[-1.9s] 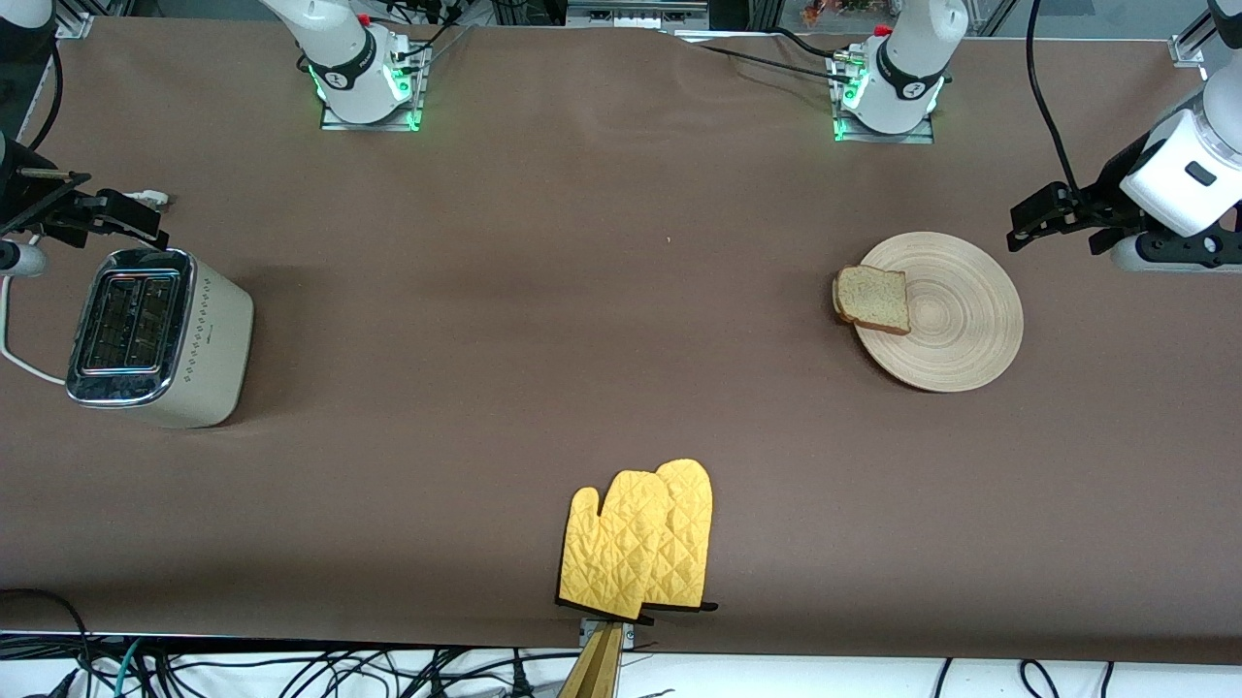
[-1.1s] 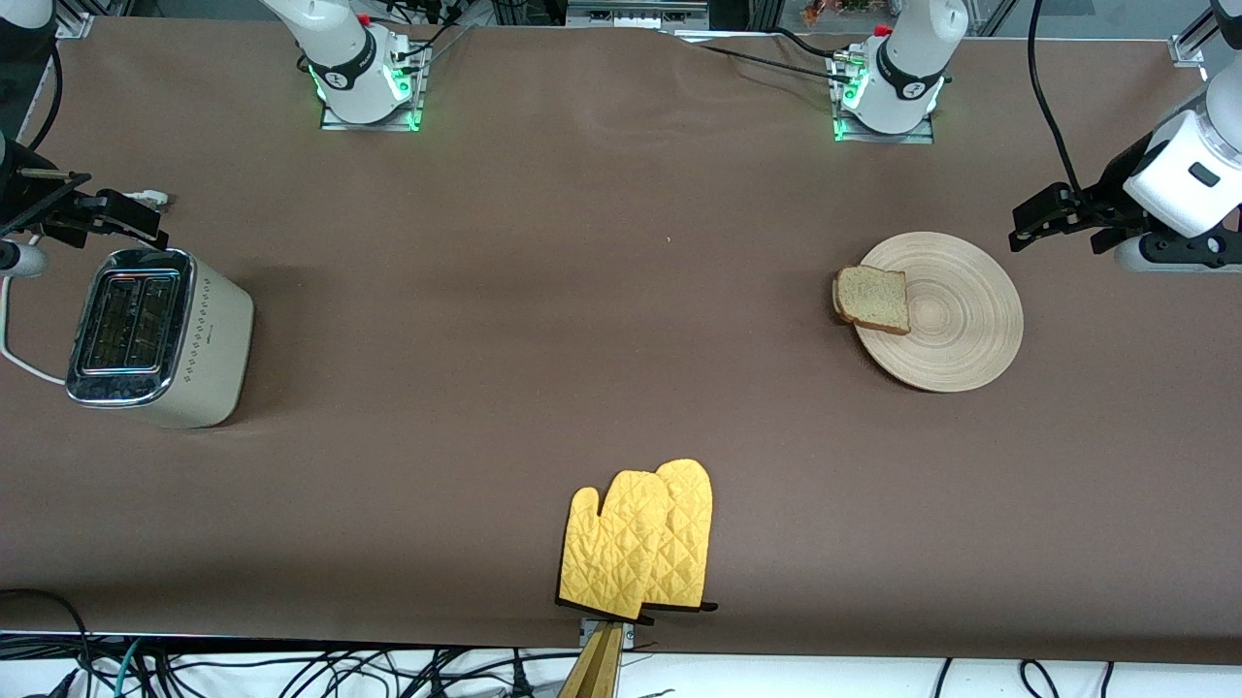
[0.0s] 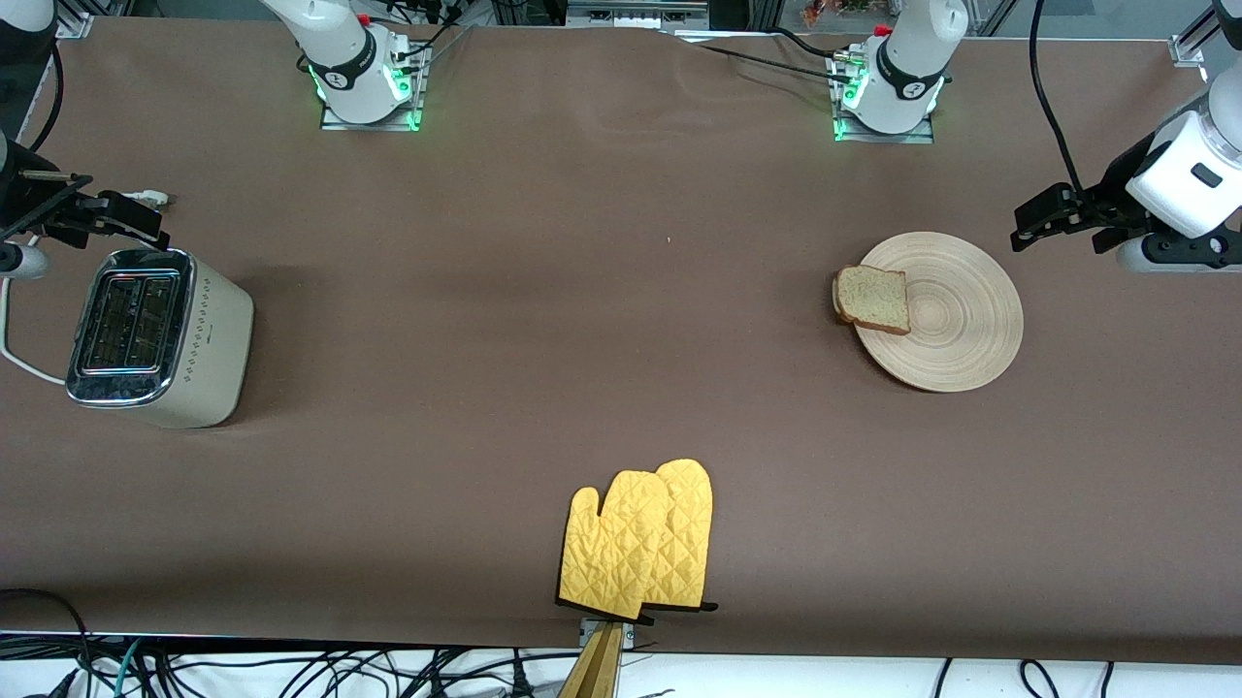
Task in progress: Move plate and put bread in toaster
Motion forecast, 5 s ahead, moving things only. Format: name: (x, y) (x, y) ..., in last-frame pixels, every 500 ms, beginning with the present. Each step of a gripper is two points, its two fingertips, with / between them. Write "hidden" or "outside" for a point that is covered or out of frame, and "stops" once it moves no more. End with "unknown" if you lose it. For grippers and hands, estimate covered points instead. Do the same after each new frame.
robot's left gripper: (1016, 243)/(1091, 244) (1017, 243)/(1092, 244) (1017, 243)/(1092, 244) (1015, 250)/(1089, 250) (1030, 285)/(1099, 280) (1099, 304)/(1143, 313) (1038, 322)/(1063, 335) (1011, 315)/(1030, 326) (992, 301)/(1005, 310) (980, 297)/(986, 301) (979, 297)/(981, 299)

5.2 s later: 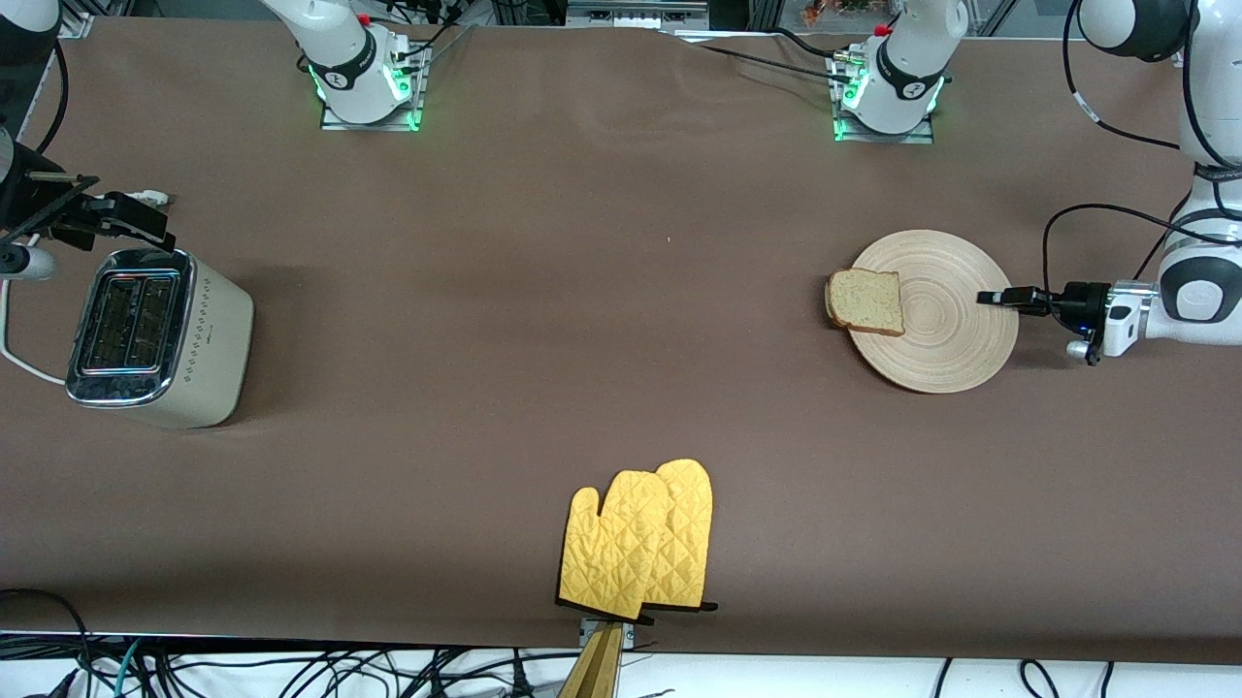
round wooden plate: (933, 310) (922, 317) (873, 330) (762, 350) (638, 364) (562, 349) (539, 343) stops
slice of bread: (866, 301) (851, 307) (801, 315) (691, 336) (569, 355) (496, 346) (476, 341) stops
robot's left gripper: (979, 297)/(981, 299) (978, 302)/(979, 304) (932, 319)/(932, 321) (833, 341)/(834, 343) (697, 346)/(698, 348) (617, 328)/(619, 329) (595, 320)/(597, 321) (584, 314)/(599, 320) (668, 337)/(687, 345) (793, 324)/(817, 342) (895, 286)/(935, 314)
robot's right gripper: (96, 243)/(169, 245) (96, 243)/(168, 245) (95, 243)/(168, 245) (95, 243)/(168, 245) (95, 243)/(168, 245) (95, 243)/(168, 245) (98, 245)/(170, 247) (119, 267)/(188, 268) (228, 286)/(285, 281) (346, 335)/(395, 330) (406, 342)/(443, 331)

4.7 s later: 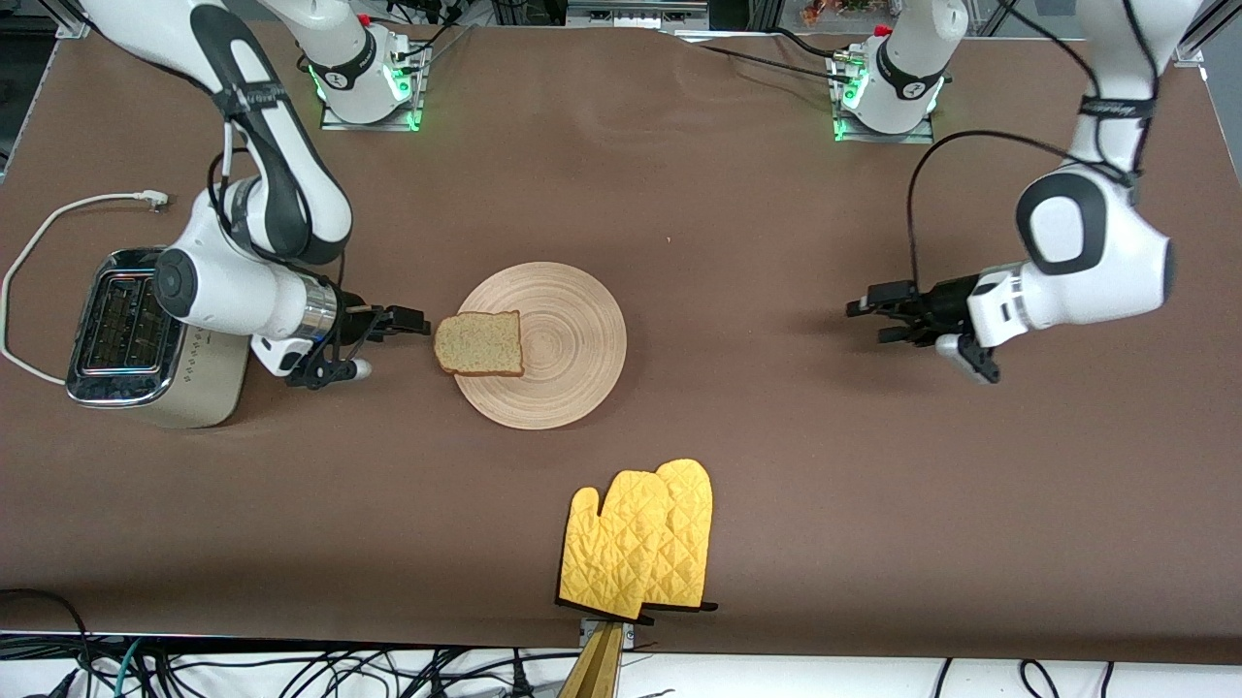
slice of bread: (479, 343) (479, 343) (479, 343) (444, 351) (385, 352) (205, 326) (95, 309) (102, 319) (120, 327) (129, 329) (138, 331)
robot's left gripper: (850, 310)/(880, 334) (920, 265)/(969, 294) (1002, 272)/(1062, 309) (1042, 275)/(1110, 306) (1038, 264)/(1114, 271) (1044, 258)/(1120, 262) (1013, 255)/(1090, 258) (1009, 256)/(1088, 259) (1011, 256)/(1090, 259) (1023, 258)/(1101, 257) (1025, 258)/(1103, 258)
robot's right gripper: (384, 335)/(428, 328) (414, 349)/(446, 337) (437, 344)/(445, 341) (437, 343)/(440, 342) (352, 347)/(355, 346) (166, 315)/(171, 315) (25, 292)/(31, 292) (53, 306)/(59, 306) (67, 323)/(79, 323) (55, 326)/(128, 326) (120, 318)/(193, 313)

